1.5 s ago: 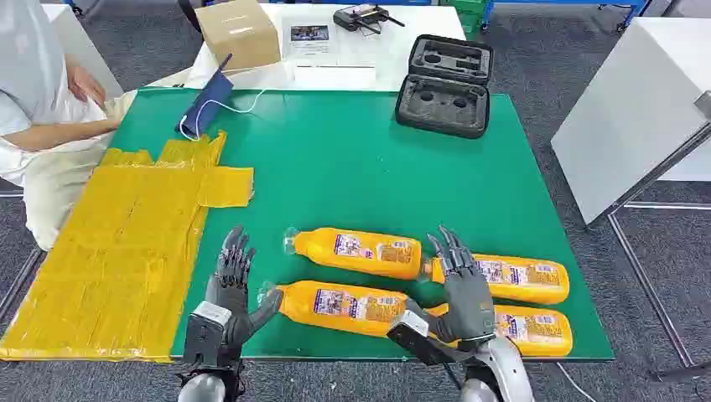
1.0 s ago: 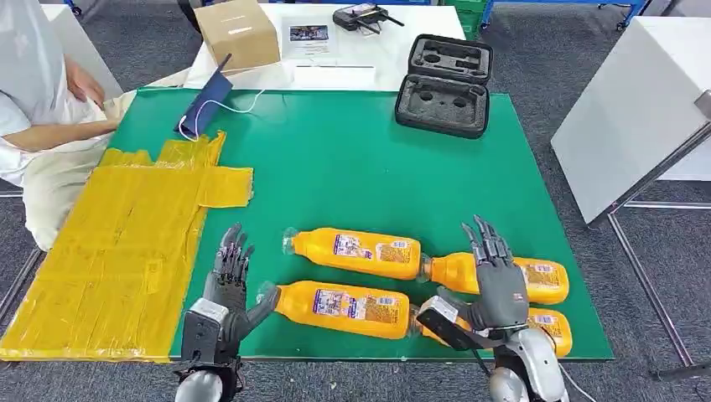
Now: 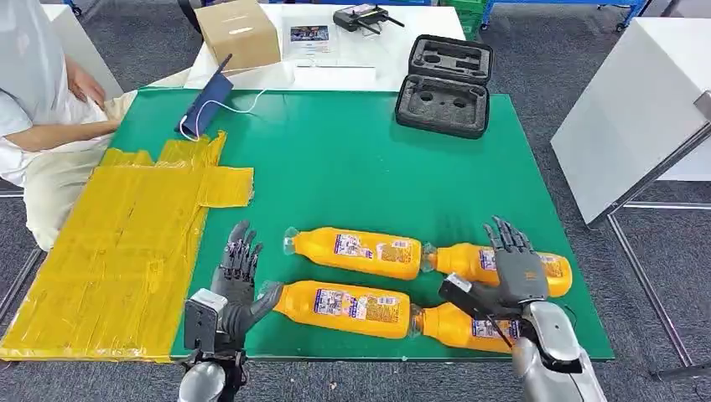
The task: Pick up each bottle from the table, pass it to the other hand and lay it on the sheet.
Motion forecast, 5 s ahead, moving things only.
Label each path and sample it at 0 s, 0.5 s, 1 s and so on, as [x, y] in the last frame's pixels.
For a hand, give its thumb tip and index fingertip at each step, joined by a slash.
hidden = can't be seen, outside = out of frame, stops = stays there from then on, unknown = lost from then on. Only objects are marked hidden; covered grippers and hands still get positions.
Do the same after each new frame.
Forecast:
orange detergent bottle: [500, 268] [504, 262] [507, 256] [511, 250] [499, 233] [487, 217] [478, 176] [428, 178] [367, 193] [306, 208] [297, 208]
left robot hand: [279, 285]/[246, 222] [281, 282]/[250, 218] [283, 278]/[254, 215] [286, 274]/[258, 211] [290, 278]/[262, 214] [294, 281]/[267, 217] [313, 287]/[287, 216] [317, 275]/[294, 206] [317, 260]/[296, 195] [317, 244]/[298, 183] [331, 244]/[319, 169]
right robot hand: [471, 283]/[487, 227] [484, 278]/[498, 225] [496, 272]/[510, 224] [509, 267]/[522, 223] [500, 253]/[515, 212] [491, 239]/[508, 201] [482, 207]/[501, 169] [433, 214]/[454, 176] [375, 233]/[396, 194] [317, 251]/[339, 212] [311, 253]/[330, 208]
human hand on the left: [129, 115]/[136, 122] [130, 117]/[137, 123] [131, 118]/[138, 124] [132, 119]/[139, 126] [131, 118]/[138, 124] [130, 117]/[137, 123] [130, 117]/[137, 123] [130, 117]/[137, 123] [130, 117]/[137, 123] [130, 117]/[137, 123] [132, 64]/[160, 77]

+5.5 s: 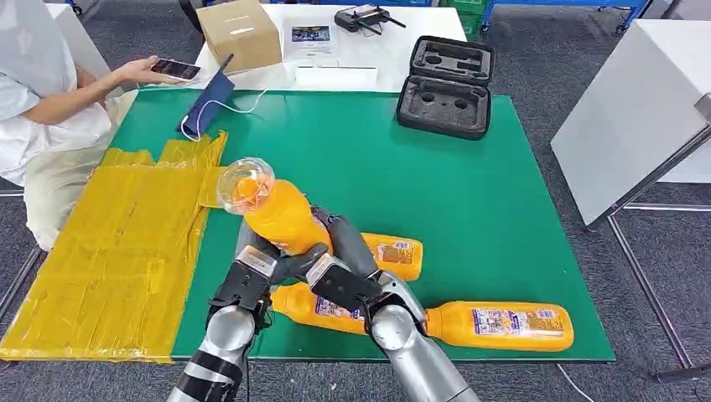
orange detergent bottle: [279, 213] [220, 200] [211, 178] [194, 185] [172, 210] [162, 224] [169, 219] [169, 214] [168, 217] [170, 215] [172, 212]
smartphone: [174, 69] [180, 74] [179, 75] [179, 75] [178, 75] [178, 75] [179, 75] [187, 76] stops
left robot hand: [324, 248]/[300, 198] [273, 219]/[247, 181] [240, 201]/[205, 155] [212, 207]/[182, 156] [189, 229]/[169, 177] [179, 245]/[168, 191] [191, 251]/[182, 197] [215, 226]/[169, 170] [231, 249]/[200, 195] [237, 259]/[212, 205] [242, 263]/[217, 208]
right robot hand: [302, 264]/[312, 209] [298, 262]/[327, 181] [318, 249]/[355, 164] [324, 246]/[365, 158] [321, 250]/[362, 160] [319, 253]/[360, 161] [319, 252]/[360, 161] [341, 276]/[351, 201] [386, 304]/[384, 237] [426, 321]/[424, 255] [464, 335]/[463, 268]
human hand on the left: [157, 58]/[178, 79] [157, 73]/[167, 82] [157, 75]/[167, 83] [159, 77]/[167, 84] [160, 80]/[168, 85] [161, 80]/[169, 85] [162, 78]/[170, 84] [160, 70]/[171, 81] [128, 77]/[143, 88] [137, 121]/[147, 146] [158, 174]/[161, 216]
human hand on the right: [89, 94]/[107, 104] [87, 100]/[106, 104] [87, 100]/[106, 104] [86, 100]/[105, 104] [86, 100]/[104, 104] [86, 100]/[103, 104] [86, 100]/[103, 104] [99, 95]/[114, 99] [150, 83]/[164, 75] [163, 77]/[177, 67] [164, 73]/[180, 65]

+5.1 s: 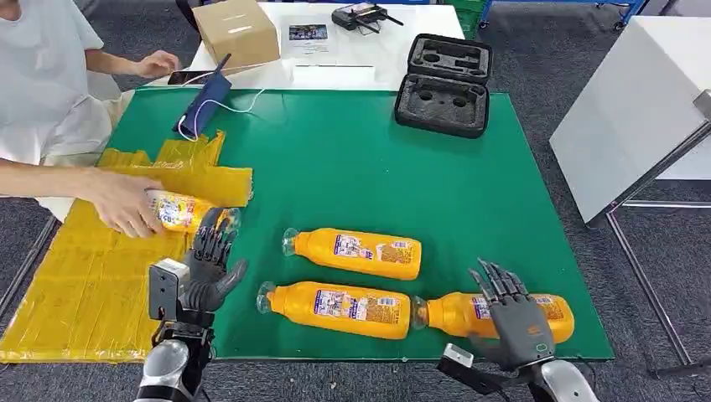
orange detergent bottle: [172, 211] [146, 128] [131, 78] [133, 80] [138, 78] stops
orange detergent bottle: [497, 316] [498, 318] [499, 315] [497, 305] [485, 287] [491, 249] [509, 220] [450, 204] [373, 204] [319, 209] [297, 214]
orange detergent bottle: [355, 252] [355, 252] [355, 252] [354, 252] [344, 249] stops
smartphone: [191, 78] [191, 78] [191, 76] [192, 73] [203, 73] stops
left robot hand: [243, 263]/[218, 209] [247, 261]/[222, 207] [251, 259]/[226, 205] [255, 258]/[230, 205] [256, 260]/[231, 208] [259, 264]/[235, 211] [267, 268]/[243, 213] [296, 262]/[276, 200] [317, 254]/[291, 190] [326, 248]/[297, 183] [325, 246]/[299, 179]
right robot hand: [471, 338]/[471, 271] [500, 347]/[503, 280] [519, 350]/[525, 286] [521, 340]/[528, 285] [513, 320]/[520, 270] [509, 287]/[528, 241] [502, 268]/[541, 229] [442, 248]/[476, 210] [374, 250]/[400, 205] [330, 257]/[351, 207] [314, 266]/[333, 214]
human hand on the left: [162, 184]/[163, 230] [136, 126]/[154, 147] [121, 91]/[149, 97] [123, 94]/[150, 99] [129, 101]/[154, 105] [102, 100]/[110, 107] outside outside [120, 64]/[132, 72] [123, 70]/[136, 77] [128, 78]/[141, 86]
human hand on the right: [164, 72]/[180, 64] [163, 78]/[177, 69] [163, 77]/[173, 75] [166, 70]/[170, 84] [174, 71]/[182, 86] [190, 55]/[205, 58] [207, 60]/[224, 57] [201, 60]/[216, 60] [186, 61]/[200, 59] [162, 64]/[176, 64] [136, 70]/[150, 74]

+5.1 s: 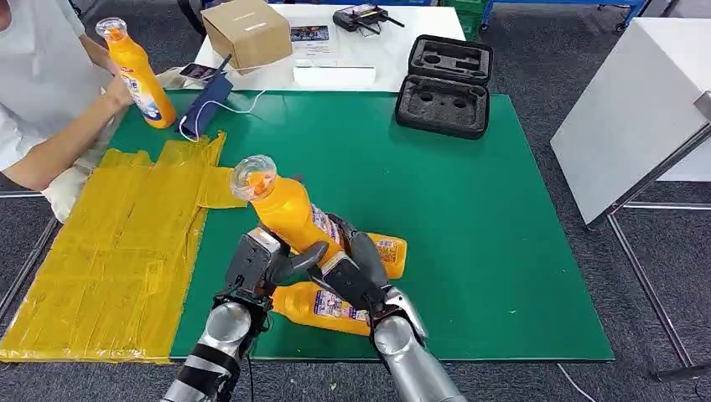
orange detergent bottle: [292, 215] [291, 217] [284, 217] [273, 208] [219, 163] [172, 167] [144, 197] [152, 220] [163, 227] stops
left robot hand: [324, 245]/[300, 179] [323, 243]/[302, 181] [315, 239]/[309, 196] [306, 228]/[291, 187] [249, 181]/[200, 139] [197, 186]/[174, 138] [167, 213]/[156, 169] [171, 235]/[166, 192] [179, 245]/[173, 198] [193, 247]/[181, 192] [223, 236]/[197, 178]
right robot hand: [311, 268]/[330, 215] [309, 270]/[329, 217] [306, 269]/[327, 217] [309, 264]/[331, 208] [313, 243]/[350, 165] [322, 229]/[378, 139] [318, 236]/[379, 142] [317, 239]/[376, 145] [313, 243]/[369, 149] [311, 247]/[363, 152] [313, 250]/[358, 158]
human hand on the left: [129, 80]/[142, 88] [132, 80]/[147, 88] [151, 79]/[174, 85] [176, 68]/[195, 76] [164, 77]/[181, 89] [162, 77]/[179, 88] [162, 77]/[177, 86] [164, 78]/[179, 89] [167, 80]/[182, 93] [153, 83]/[169, 95] [133, 109]/[144, 125]
human hand on the right: [131, 71]/[144, 75] [136, 65]/[150, 60] [166, 79]/[183, 74] [172, 66]/[188, 65] [198, 53]/[208, 57] stops

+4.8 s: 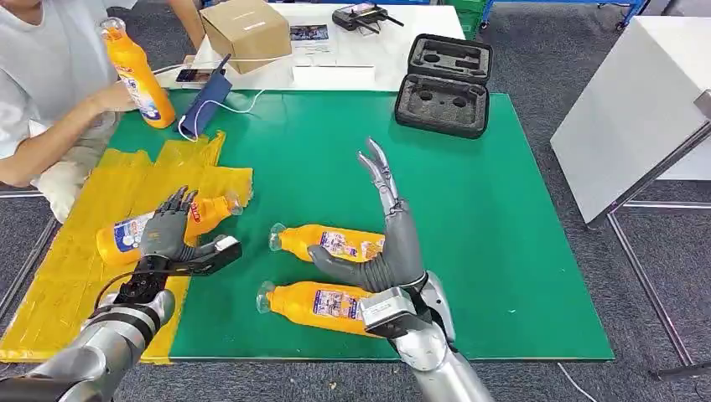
orange detergent bottle: [167, 229] [167, 229] [167, 227] [120, 100] [127, 94] stops
orange detergent bottle: [341, 249] [341, 249] [341, 249] [341, 249] [341, 249] [341, 249] [342, 247] [345, 242] [350, 218] [355, 180] [335, 184]
left robot hand: [211, 248]/[197, 191] [241, 219]/[197, 158] [237, 208]/[176, 145] [250, 218]/[191, 141] [244, 214]/[184, 139] [244, 213]/[183, 139] [246, 213]/[186, 141] [251, 214]/[193, 144] [259, 218]/[203, 149] [268, 225]/[212, 154] [277, 229]/[222, 159]
right robot hand: [310, 249]/[359, 154] [317, 251]/[358, 163] [321, 235]/[327, 163] [308, 255]/[298, 191] [315, 267]/[306, 206] [326, 271]/[318, 212] [340, 271]/[341, 215] [348, 263]/[353, 217] [354, 247]/[367, 203] [363, 222]/[385, 171] [333, 230]/[365, 181]
human hand on the left: [132, 87]/[149, 98] [133, 143]/[137, 165] [151, 195]/[154, 225] [100, 99]/[131, 124] [124, 91]/[151, 101] [131, 98]/[158, 102] [124, 92]/[147, 94] [115, 52]/[130, 50] [165, 70]/[185, 76] stops

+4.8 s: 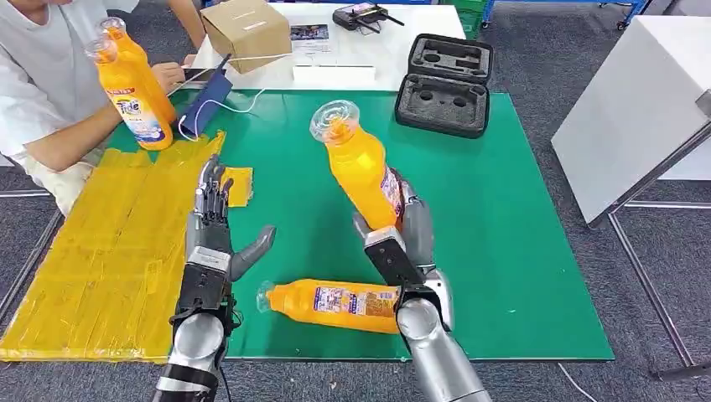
orange detergent bottle: [362, 172] [293, 202] [281, 211] [286, 217] [281, 218] [258, 208] [181, 184] [163, 215] [162, 237] stops
left robot hand: [272, 228]/[217, 157] [283, 231]/[231, 162] [306, 244]/[253, 183] [308, 241]/[264, 186] [304, 238]/[270, 180] [285, 218]/[244, 169] [219, 186]/[188, 136] [199, 220]/[192, 172] [197, 247]/[199, 198] [206, 248]/[197, 192] [237, 243]/[209, 183]
right robot hand: [355, 215]/[393, 171] [299, 251]/[322, 197] [294, 267]/[312, 205] [294, 271]/[317, 212] [291, 271]/[311, 211] [286, 262]/[311, 191] [300, 242]/[341, 160] [293, 238]/[332, 152] [282, 247]/[307, 160] [282, 272]/[284, 192] [317, 332]/[296, 267]
human hand on the left: [167, 70]/[183, 77] [170, 71]/[188, 75] [164, 70]/[180, 77] [164, 70]/[179, 77] [163, 69]/[177, 77] [165, 70]/[184, 77] [167, 70]/[188, 76] [167, 69]/[186, 74] [167, 69]/[185, 73] [154, 71]/[173, 78] [90, 82]/[105, 100]

